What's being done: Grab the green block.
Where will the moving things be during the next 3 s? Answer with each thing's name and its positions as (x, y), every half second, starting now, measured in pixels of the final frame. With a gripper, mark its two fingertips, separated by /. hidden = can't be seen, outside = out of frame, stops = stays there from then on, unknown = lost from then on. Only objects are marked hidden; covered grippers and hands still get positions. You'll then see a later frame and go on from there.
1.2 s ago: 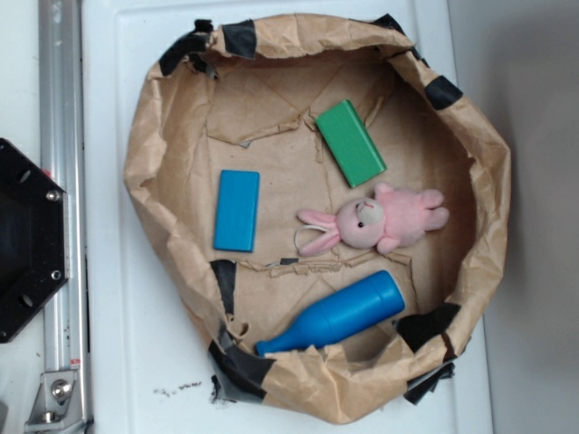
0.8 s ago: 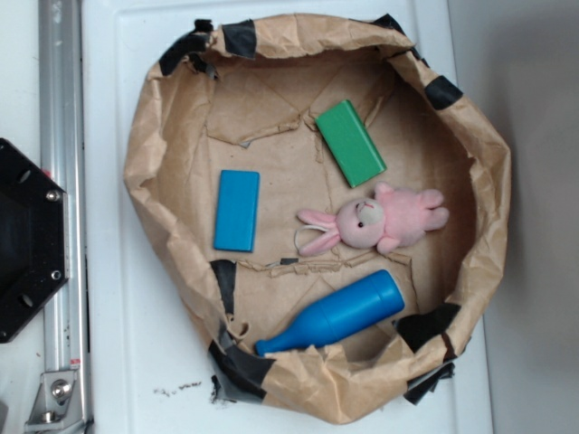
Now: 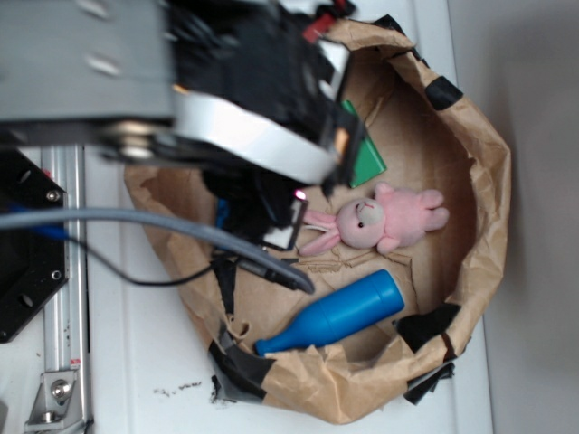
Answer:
green block: (350, 143) (350, 143) (350, 143) (350, 147) (337, 154) (331, 152) (337, 148)
black robot gripper: (286, 228)/(335, 71) (272, 213)/(336, 104) (299, 192)/(358, 103) (323, 189)/(370, 113) (328, 187)/(357, 132) (332, 181)/(355, 131) (342, 184)/(365, 125)

